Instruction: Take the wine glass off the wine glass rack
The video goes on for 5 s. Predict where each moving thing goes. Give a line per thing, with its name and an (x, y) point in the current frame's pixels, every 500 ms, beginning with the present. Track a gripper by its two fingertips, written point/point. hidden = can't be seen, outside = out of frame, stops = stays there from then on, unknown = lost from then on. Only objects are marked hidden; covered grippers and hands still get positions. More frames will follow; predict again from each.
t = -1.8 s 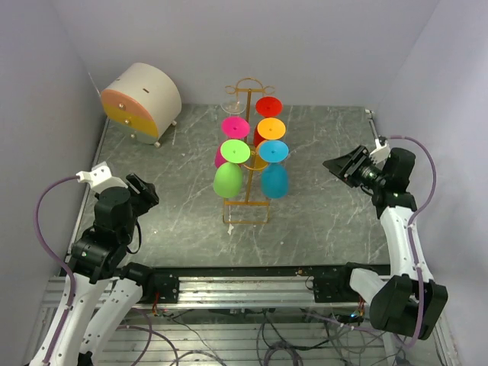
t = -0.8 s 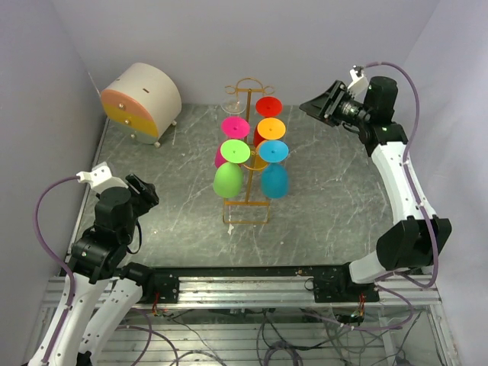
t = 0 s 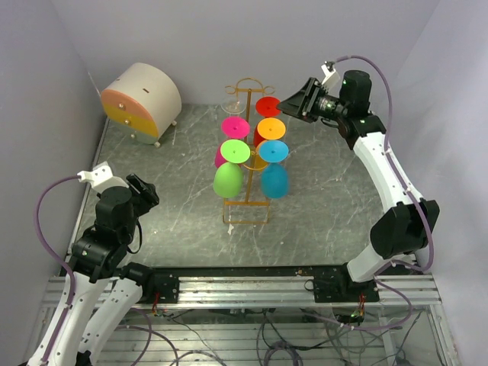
red wine glass: (265, 128) (268, 124) (276, 117) (277, 114) (282, 116) (293, 117) (305, 111) (300, 112) (276, 131) (259, 142) (246, 147)
robot's left gripper: (136, 193)/(152, 185) (136, 193)/(152, 185) (137, 193)/(152, 185) (137, 193)/(152, 185) (136, 193)/(152, 185) (137, 193)/(152, 185) (137, 193)/(155, 185) (138, 193)/(157, 183) (149, 194)/(162, 186) (158, 193)/(166, 183) (177, 191)/(177, 182)
robot's right gripper: (277, 107)/(283, 111) (275, 108)/(277, 109) (277, 103)/(278, 104) (275, 100)/(276, 101) (284, 103)/(285, 104) (293, 99)/(293, 100) (316, 97)/(316, 98) (292, 119)/(293, 118) (264, 137)/(265, 136) (235, 192)/(236, 190) (237, 190)/(238, 189)

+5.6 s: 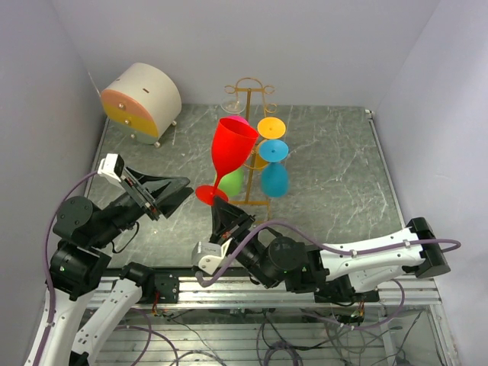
red wine glass: (230, 153) (226, 152) (227, 151) (224, 152) (225, 161) (226, 169) (226, 177) (224, 182) (223, 182) (229, 172) (288, 86)
robot's left gripper: (191, 188)/(188, 178) (190, 191)/(187, 181) (192, 192)/(190, 182) (196, 186)/(195, 183) (199, 186)/(199, 186) (198, 186)/(198, 186) (194, 187)/(194, 187) (186, 189)/(186, 189) (185, 189)/(185, 189) (186, 184)/(186, 184) (164, 181)/(171, 178)
robot's right gripper: (212, 199)/(212, 198) (209, 195)/(209, 194) (208, 194)/(209, 193) (204, 199)/(205, 198) (215, 203)/(220, 195) (257, 190)/(269, 180) (278, 163)/(293, 154) (252, 152)/(268, 141) (243, 169)/(255, 155) (242, 164)/(243, 163) (305, 85)/(306, 85)

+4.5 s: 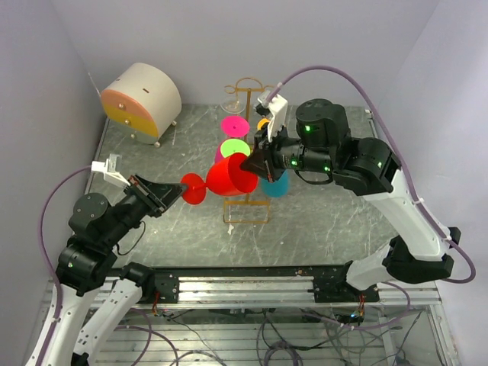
red wine glass: (226, 176) (284, 91) (337, 84) (336, 120) (325, 150) (321, 159) stops
orange wine glass: (264, 148) (265, 147) (264, 148) (264, 148) (264, 148) (264, 148) (264, 148) (264, 148) (264, 148) (275, 140) (283, 136)
robot's left gripper: (186, 184)/(186, 184) (165, 181)/(171, 178) (150, 186)/(157, 183) (144, 196)/(151, 193) stops
robot's right gripper: (242, 165)/(243, 164) (304, 85)/(305, 85) (355, 78)/(356, 78) (351, 124)/(352, 125) (340, 153)/(341, 153) (332, 156)/(336, 157) (326, 124)/(340, 129) (289, 117)/(296, 121) (277, 125)/(284, 128) (277, 125)/(278, 125) (280, 122)/(280, 122)

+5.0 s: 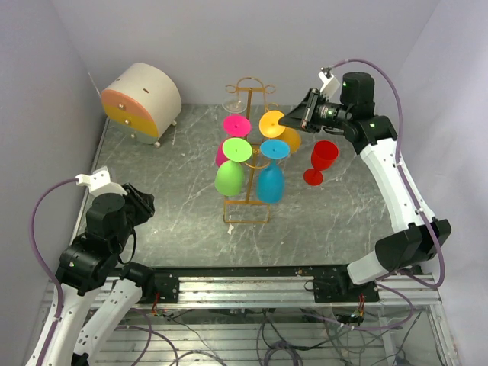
orange wine glass: (283, 136) (290, 135) (288, 136) (287, 136) (289, 136) (293, 136) (309, 129) (326, 91) (301, 89) (269, 92) (244, 130)
robot's left gripper: (144, 199)/(151, 195) (144, 199)/(151, 195) (144, 199)/(151, 195) (144, 199)/(151, 195) (144, 199)/(151, 195) (144, 199)/(152, 195) (144, 199)/(152, 195) (145, 201)/(156, 195) (151, 198)/(163, 191) (156, 195)/(166, 187) (158, 192)/(163, 183)
robot's right gripper: (280, 121)/(281, 122) (289, 120)/(290, 121) (290, 122)/(290, 123) (293, 120)/(293, 121) (294, 121)/(295, 122) (299, 122)/(299, 123) (309, 117)/(310, 118) (329, 91)/(330, 91) (317, 103)/(318, 102) (264, 114)/(266, 113) (228, 173)/(229, 171)

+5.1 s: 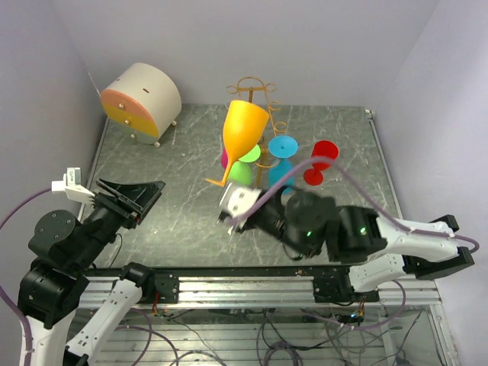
orange wine glass: (240, 136) (237, 140) (221, 148) (213, 151) (213, 152) (211, 153) (209, 160) (207, 169) (207, 178) (209, 178) (212, 170)
robot's left gripper: (160, 191)/(163, 181) (182, 192)/(178, 180) (183, 196)/(176, 183) (186, 197)/(180, 184) (189, 194)/(186, 188) (193, 193)/(193, 193) (192, 195)/(192, 195) (184, 194)/(184, 194) (180, 200)/(180, 200) (178, 199)/(178, 199) (182, 190)/(182, 190)
robot's right gripper: (227, 183)/(228, 181) (219, 188)/(220, 187) (205, 197)/(206, 195) (198, 200)/(199, 199) (197, 201)/(198, 199) (199, 202)/(200, 201) (225, 201)/(232, 191) (277, 172)/(289, 164) (282, 119)/(293, 116) (256, 151)/(262, 142) (238, 168)/(242, 160)

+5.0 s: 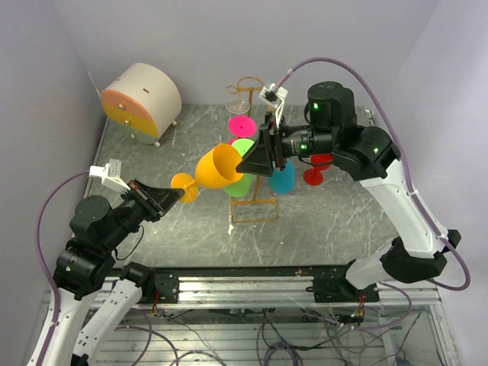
orange wine glass: (213, 169) (218, 161) (273, 104) (389, 79) (363, 130) (355, 147) (352, 153) (345, 159) stops
robot's left gripper: (182, 189)/(182, 189) (181, 185)/(181, 184) (168, 186)/(177, 182) (153, 185)/(164, 181) (155, 193)/(166, 190) stops
robot's right gripper: (237, 169)/(241, 160) (231, 156)/(232, 155) (289, 87)/(291, 87) (405, 83)/(407, 83) (373, 143)/(374, 143) (367, 154)/(368, 155) (366, 158)/(367, 159) (356, 159)/(360, 161) (358, 133)/(367, 138) (306, 121)/(312, 125) (293, 138)/(299, 140)

